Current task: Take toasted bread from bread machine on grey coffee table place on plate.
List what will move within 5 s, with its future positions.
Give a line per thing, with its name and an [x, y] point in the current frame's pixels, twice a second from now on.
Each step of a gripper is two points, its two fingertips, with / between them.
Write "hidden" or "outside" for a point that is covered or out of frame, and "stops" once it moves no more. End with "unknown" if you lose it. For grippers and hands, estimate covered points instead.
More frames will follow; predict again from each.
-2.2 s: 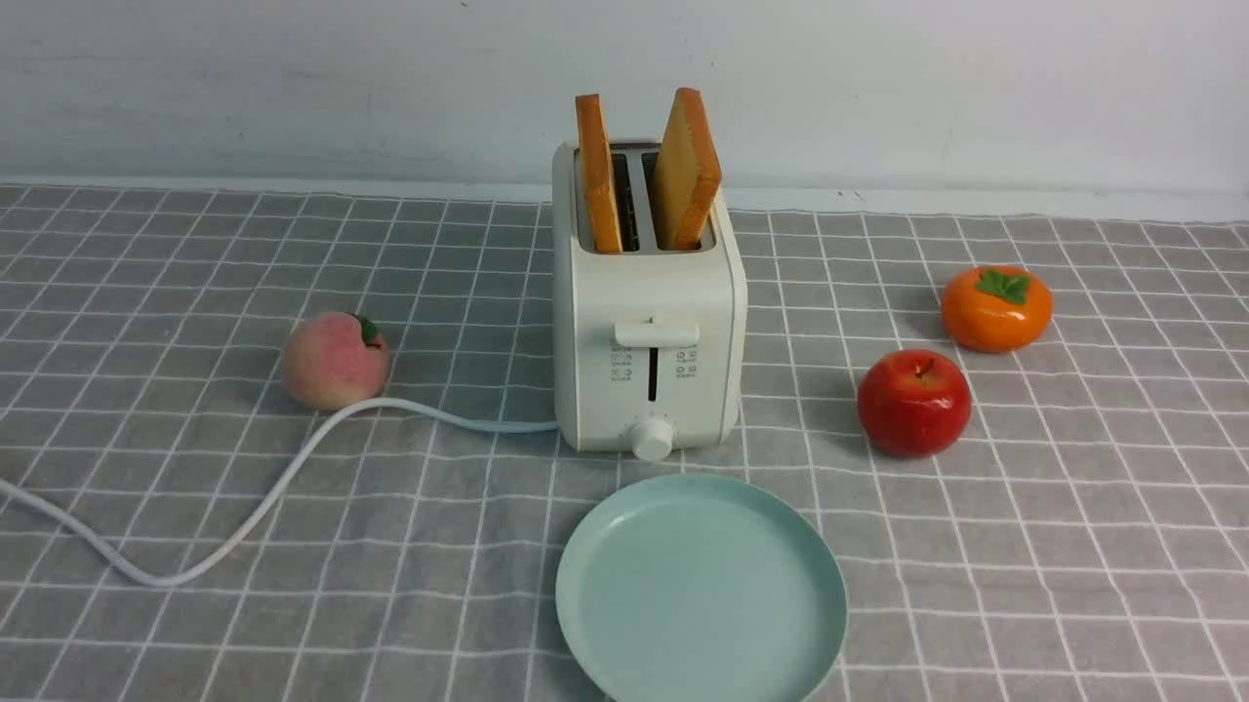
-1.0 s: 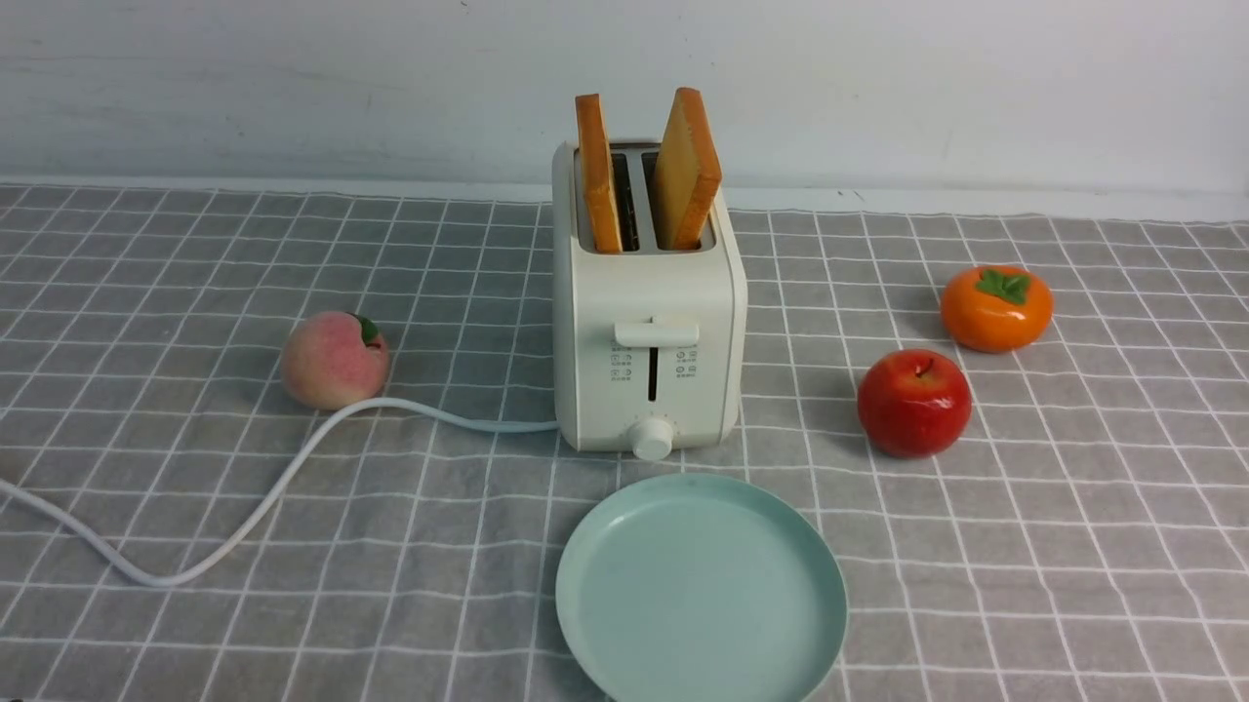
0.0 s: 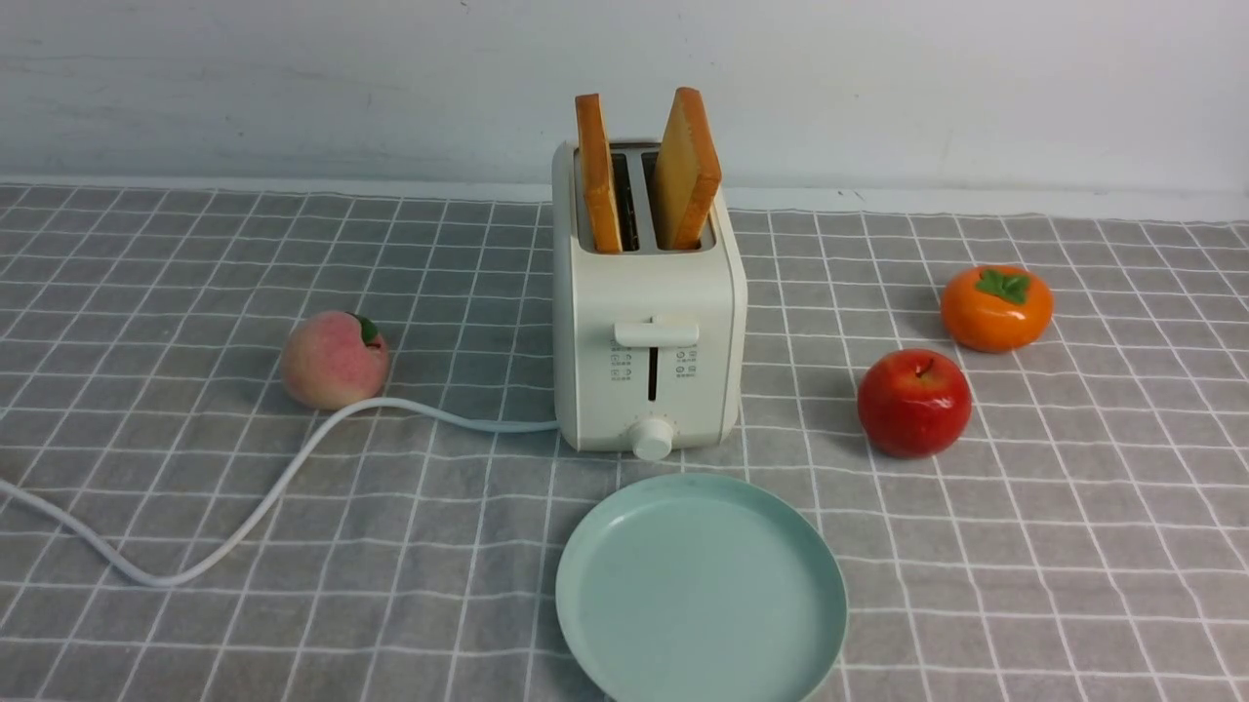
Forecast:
slice of toast: [685, 175] [685, 175] [685, 175] [685, 175] [685, 175] [685, 175] [685, 175] [684, 175] [684, 175] [678, 175] [710, 101]
robot's left gripper: outside outside outside outside outside [139, 328]/[178, 300] [210, 493]/[260, 480] [150, 635]/[207, 623] [171, 635]/[227, 622] [175, 629]/[231, 616] [177, 625]/[233, 612]
robot's right gripper: outside outside outside [1237, 453]/outside [1184, 493]/[1232, 500] [1102, 534]/[1148, 536] [968, 384]/[1009, 384] [768, 113]/[820, 122] [704, 136]/[751, 156] [672, 146]/[717, 165] [707, 124]/[723, 129]

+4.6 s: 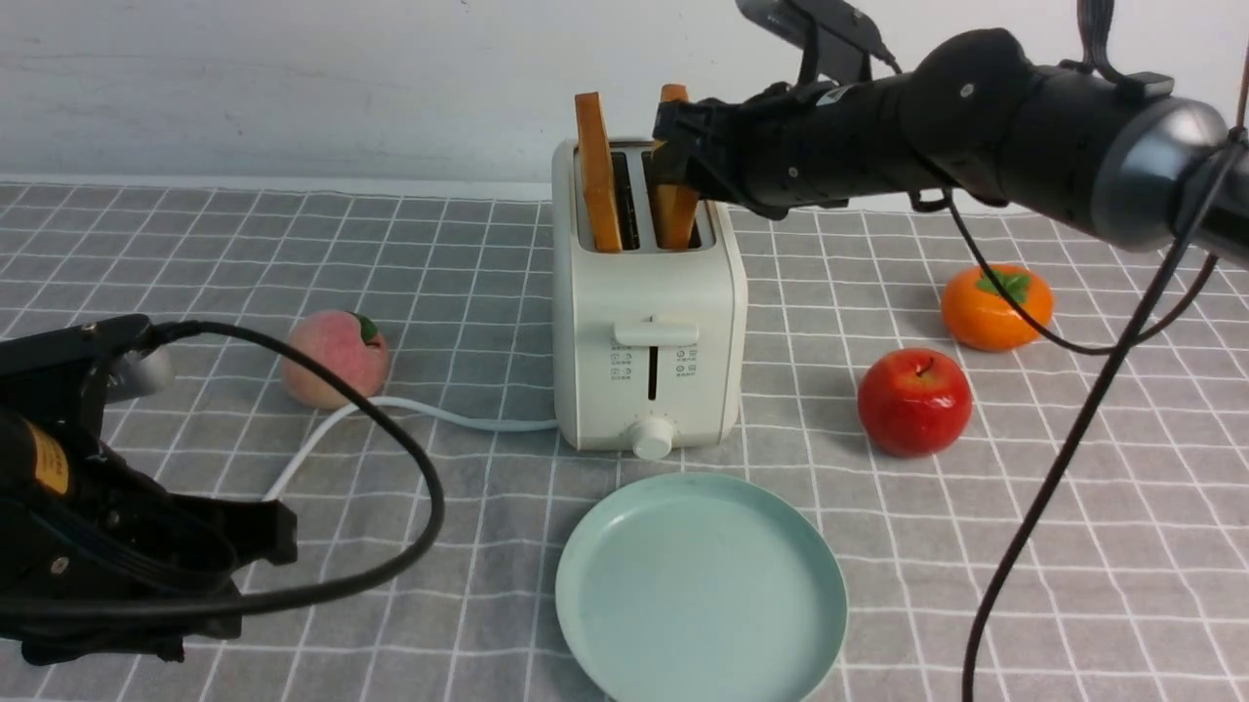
slice of toast: [675, 175] [718, 82] [806, 160] [745, 360] [679, 466] [670, 499] [668, 548] [680, 576] [686, 587] stops
robot's left gripper: [175, 628]/[231, 615] [183, 615]/[238, 602] [313, 447]/[355, 425] [358, 438]/[395, 411] [357, 473]/[396, 446] [374, 493]/[412, 463] [369, 406]/[408, 370] [362, 6]/outside [529, 96]/[602, 86] [569, 163]/[640, 158] [578, 157]/[611, 157]
robot's right gripper: [660, 166]/[701, 180] [762, 39]/[778, 46] [1039, 77]/[1054, 85] [806, 247]/[815, 249] [714, 423]/[729, 426] [705, 481]/[720, 488] [705, 515]/[772, 528] [754, 474]/[824, 464] [818, 662]/[889, 639] [818, 652]/[888, 629] [818, 644]/[889, 621]

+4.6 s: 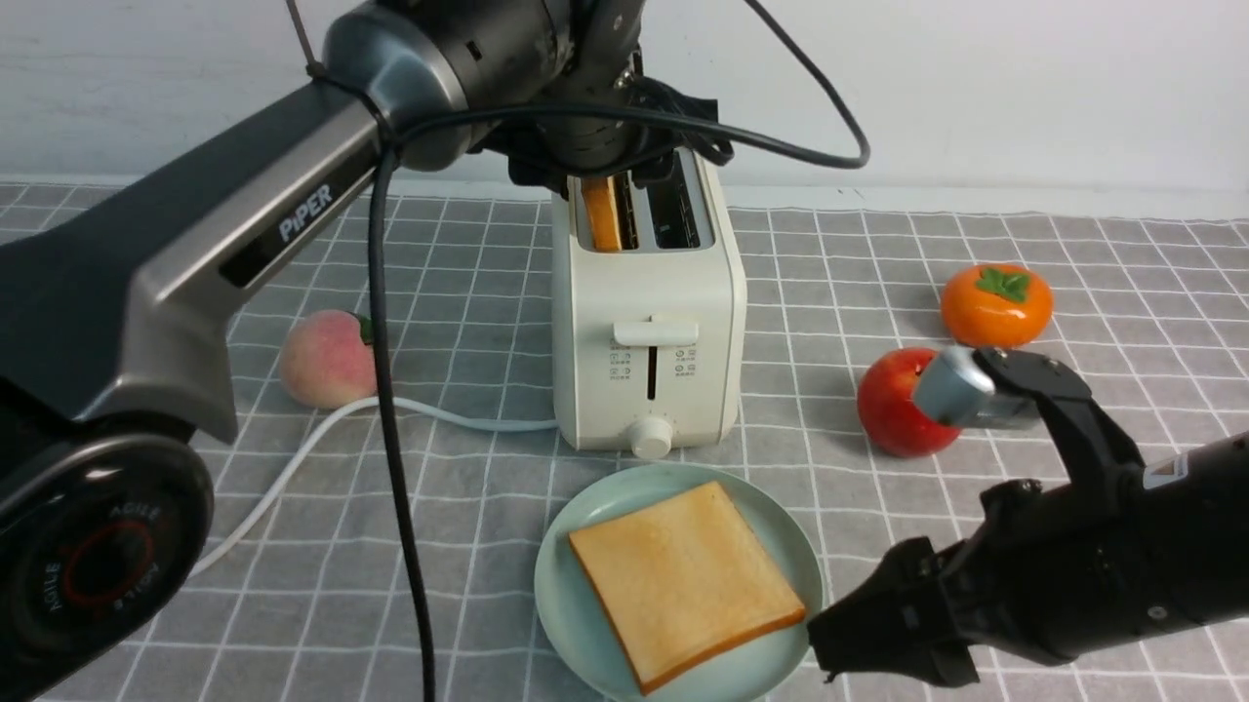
slice of toast: [687, 587] [687, 587] [687, 587] [693, 586] [712, 579] [722, 575] stops
slice of toast: [597, 179] [622, 169] [648, 158] [665, 378] [663, 563] [660, 587] stops
light green plate: [679, 585] [679, 585] [679, 585] [685, 585] [704, 581] [714, 579] stops
robot's left gripper: [569, 174]/[639, 170] [582, 135]/[594, 135] outside [601, 402]/[601, 402] [604, 485]/[611, 486] [543, 497]/[616, 503] [503, 527]/[539, 535] [478, 520]/[478, 520] outside [307, 569]/[307, 569] [129, 534]/[129, 534]
robot's right gripper: [817, 649]/[888, 626] [818, 644]/[889, 621] [822, 647]/[893, 622] [983, 587]/[1074, 587] [987, 577]/[1080, 577] [995, 580]/[1087, 577] [1008, 518]/[1010, 518] [1117, 651]/[1117, 650] outside outside outside

